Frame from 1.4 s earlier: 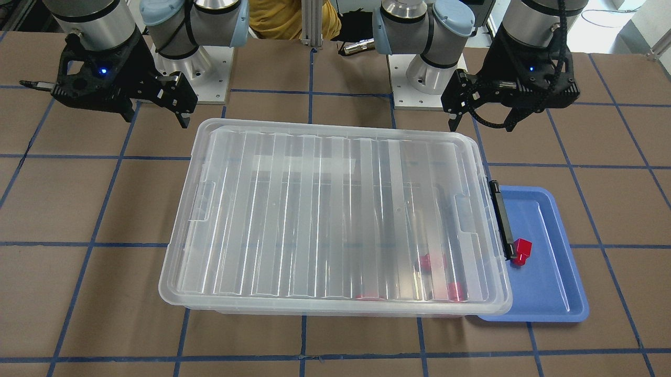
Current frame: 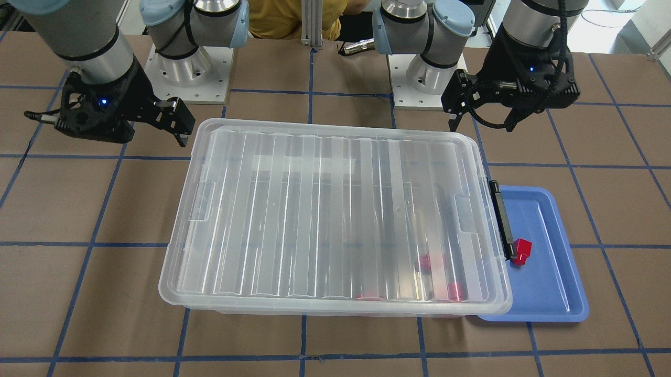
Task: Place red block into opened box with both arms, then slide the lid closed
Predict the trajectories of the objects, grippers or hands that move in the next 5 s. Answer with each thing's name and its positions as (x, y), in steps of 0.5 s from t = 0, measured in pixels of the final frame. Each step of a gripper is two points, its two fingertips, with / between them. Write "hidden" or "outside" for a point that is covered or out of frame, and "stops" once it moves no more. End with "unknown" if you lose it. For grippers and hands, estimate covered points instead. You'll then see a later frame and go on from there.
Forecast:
clear plastic lid: (337, 218) (337, 218) (337, 218) (337, 218) (330, 218) (318, 218) (292, 217) (267, 216) (248, 215) (239, 215) (234, 215)
robot's right gripper: (183, 143)/(134, 137) (183, 180)/(137, 174) (189, 193)/(145, 187) (194, 198)/(150, 194) (193, 202)/(149, 198) (173, 205)/(129, 199) (141, 207)/(95, 200) (122, 206)/(75, 201) (106, 204)/(58, 200) (94, 203)/(45, 199) (87, 201)/(38, 198)

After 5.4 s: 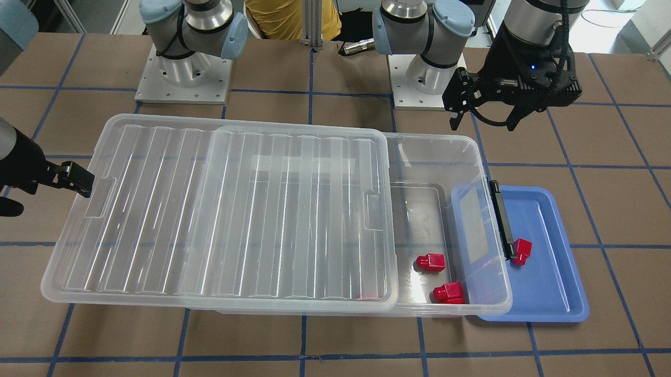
red block: (521, 251) (521, 251) (521, 251) (521, 251) (521, 251) (521, 251) (521, 251) (521, 251) (526, 249) (547, 240) (566, 231)
robot's left gripper: (506, 129)/(454, 128) (529, 142)/(478, 138) (575, 175)/(528, 164) (594, 210)/(555, 194) (575, 237)/(539, 224) (547, 250)/(512, 239) (544, 257)/(510, 246) (537, 256)/(505, 247) (532, 256)/(506, 248) (532, 254)/(520, 250) (566, 231)/(551, 227)
robot's right gripper: (87, 192)/(36, 189) (91, 141)/(36, 137) (113, 128)/(60, 124) (117, 121)/(63, 117) (124, 121)/(72, 117) (129, 121)/(78, 117) (129, 120)/(78, 116) (124, 111)/(71, 107) (131, 113)/(80, 109) stops

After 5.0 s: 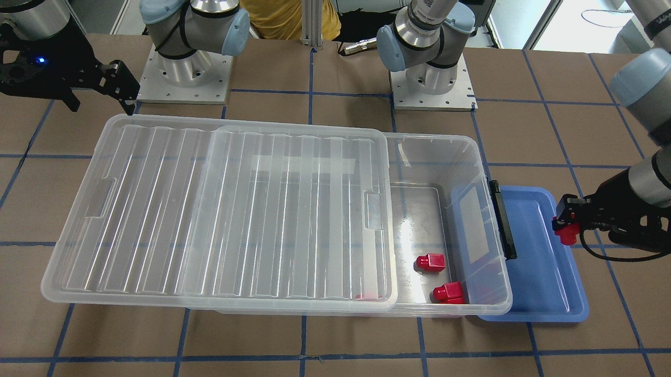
red block: (567, 231) (522, 198) (490, 202) (460, 210) (433, 217) (428, 221) (423, 224) stops
robot's left gripper: (565, 232)/(551, 228) (527, 195)/(510, 193) (471, 202)/(455, 201) (448, 216)/(433, 216) (437, 215)/(423, 214) (431, 216)/(417, 215) (426, 225)/(413, 224) (430, 225)/(408, 224) (454, 225)/(418, 224) (468, 205)/(426, 205) (486, 171)/(438, 170)

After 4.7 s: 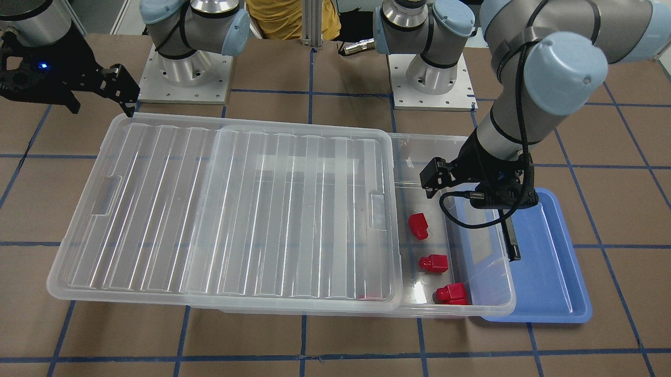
clear plastic lid: (235, 214) (235, 214) (235, 214) (235, 214) (235, 214) (235, 214) (264, 215) (294, 216) (323, 218) (330, 218) (337, 219)
robot's left gripper: (475, 194)/(430, 194) (495, 151)/(444, 150) (491, 138)/(438, 136) stops
robot's right gripper: (130, 114)/(79, 110) (106, 120)/(54, 117) (79, 152)/(28, 150) (73, 175)/(24, 173) (76, 184)/(29, 182) (83, 187)/(38, 185) (104, 191)/(58, 189) (138, 195)/(93, 192) (170, 198)/(126, 193) (180, 198)/(136, 194) (189, 198)/(145, 195)

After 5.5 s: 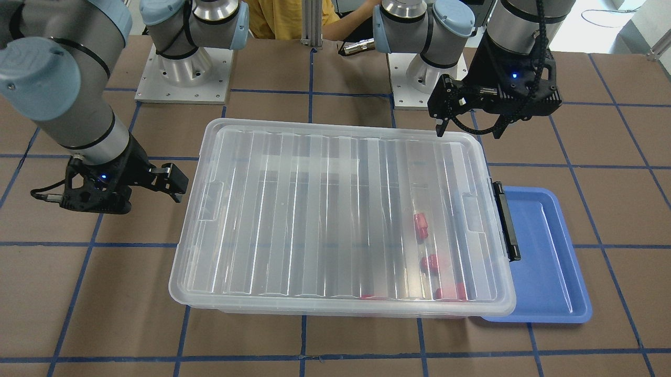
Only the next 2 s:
robot's right gripper: (178, 197)/(132, 194) (156, 151)/(103, 147) (164, 141)/(111, 138) (180, 136)/(127, 133) (179, 134)/(125, 130)

